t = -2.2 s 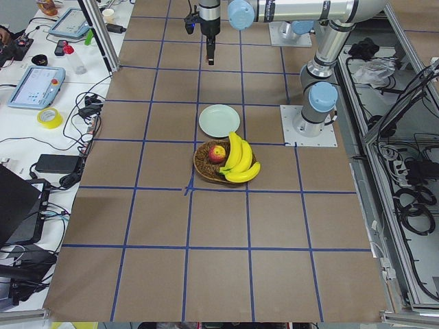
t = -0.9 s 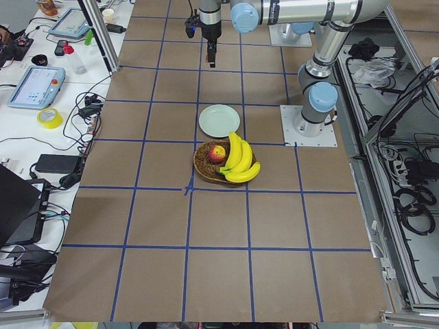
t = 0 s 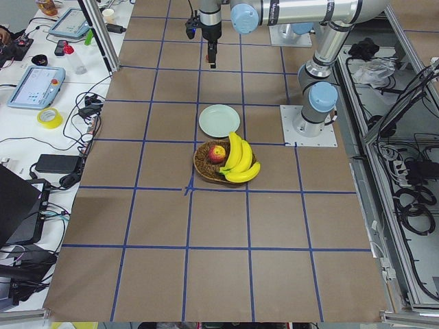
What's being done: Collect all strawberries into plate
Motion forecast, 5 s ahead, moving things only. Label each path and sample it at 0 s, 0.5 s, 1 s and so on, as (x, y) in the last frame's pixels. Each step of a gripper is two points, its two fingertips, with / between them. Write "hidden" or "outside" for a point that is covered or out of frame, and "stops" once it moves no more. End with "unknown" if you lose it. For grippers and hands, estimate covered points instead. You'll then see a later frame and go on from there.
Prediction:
red strawberry: (209, 59) (209, 59) (209, 59) (209, 59) (209, 59) (209, 59) (212, 60) (214, 60) (217, 67) (221, 78) (222, 80)
robot's right gripper: outside (204, 6)/outside (203, 43)/(205, 34) (204, 56)/(209, 48) (205, 60)/(211, 52) (205, 62)/(209, 56) (209, 61)/(211, 57) (214, 66)/(216, 63) (219, 79)/(221, 76) (215, 79)/(220, 73) (207, 45)/(210, 35)

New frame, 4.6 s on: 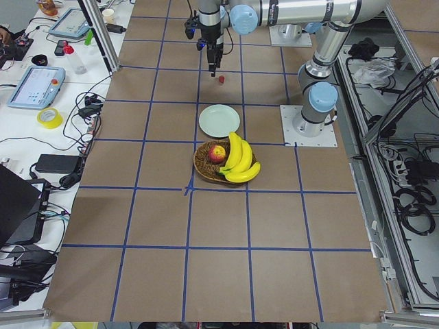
robot's right gripper: (213, 76)/(218, 68) (207, 38)/(209, 28) (215, 28)/(215, 20) (216, 34)/(216, 25) (215, 36)/(216, 29) (215, 35)/(216, 32) (211, 37)/(212, 34) (210, 59)/(211, 56) (213, 73)/(215, 70) (212, 74)/(215, 68) (202, 49)/(205, 40)

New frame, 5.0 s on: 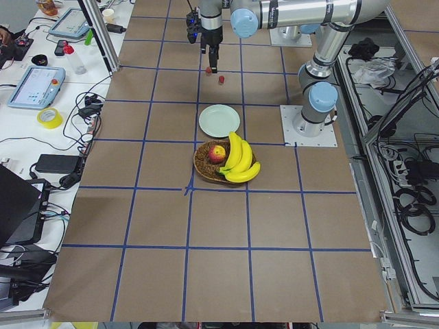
robot's right gripper: (202, 49)/(205, 40) (201, 26)/(203, 17) (208, 29)/(210, 21) (211, 32)/(213, 24) (212, 32)/(213, 29) (209, 30)/(209, 27) (211, 45)/(212, 42) (218, 65)/(220, 62) (214, 73)/(217, 71) (212, 78)/(216, 76) (210, 78)/(219, 72)

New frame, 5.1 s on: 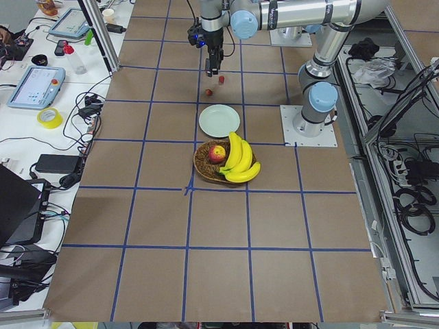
red strawberry: (209, 92) (209, 92) (209, 92) (209, 92) (209, 92) (209, 92) (209, 92) (207, 91) (204, 92) (203, 100) (218, 111)
robot's left gripper: (216, 75)/(217, 62) (216, 75)/(217, 63) (214, 79)/(216, 66) (210, 82)/(212, 70) (209, 91)/(210, 79) (209, 97)/(210, 83) (208, 99)/(210, 85) (209, 96)/(209, 91) (200, 92)/(201, 87) (206, 107)/(207, 102) (214, 122)/(216, 116)
robot's right gripper: (211, 77)/(219, 70) (207, 46)/(211, 37) (198, 3)/outside outside outside outside outside stops

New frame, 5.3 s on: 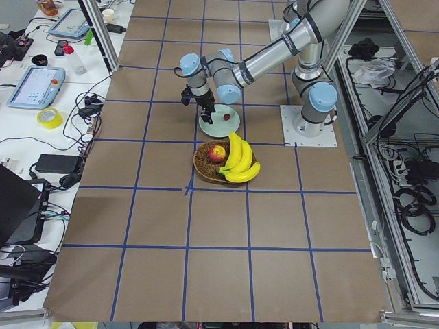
red strawberry: hidden hidden hidden (222, 80) (222, 80) (221, 78) (219, 77) (218, 75) (217, 91) (216, 106) (217, 120)
robot's left gripper: (212, 124)/(214, 115) (200, 104)/(203, 91) (204, 85)/(206, 73) (213, 83)/(214, 69) (217, 86)/(218, 73) (220, 85)/(220, 73) (220, 82)/(220, 77) (214, 79)/(214, 74) (204, 95)/(204, 90) (213, 119)/(212, 114) (214, 123)/(212, 113)

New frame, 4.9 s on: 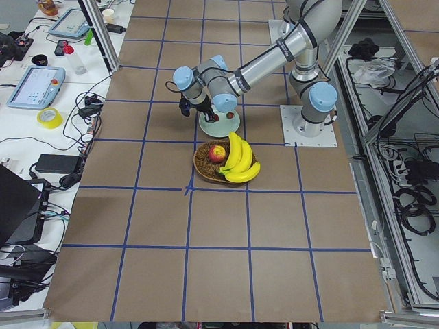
red strawberry: (215, 118) (221, 127) stops
red strawberry: hidden hidden hidden hidden (209, 71) (208, 70) (207, 68) (203, 77) (202, 94) (211, 110) (228, 122)
robot's left gripper: (214, 122)/(213, 115) (209, 118)/(207, 103) (202, 95)/(199, 81) (203, 80)/(201, 66) (206, 75)/(204, 62) (211, 77)/(209, 65) (210, 74)/(209, 69) (201, 80)/(200, 75) (203, 101)/(202, 97) (211, 115)/(210, 110) (205, 121)/(202, 109)

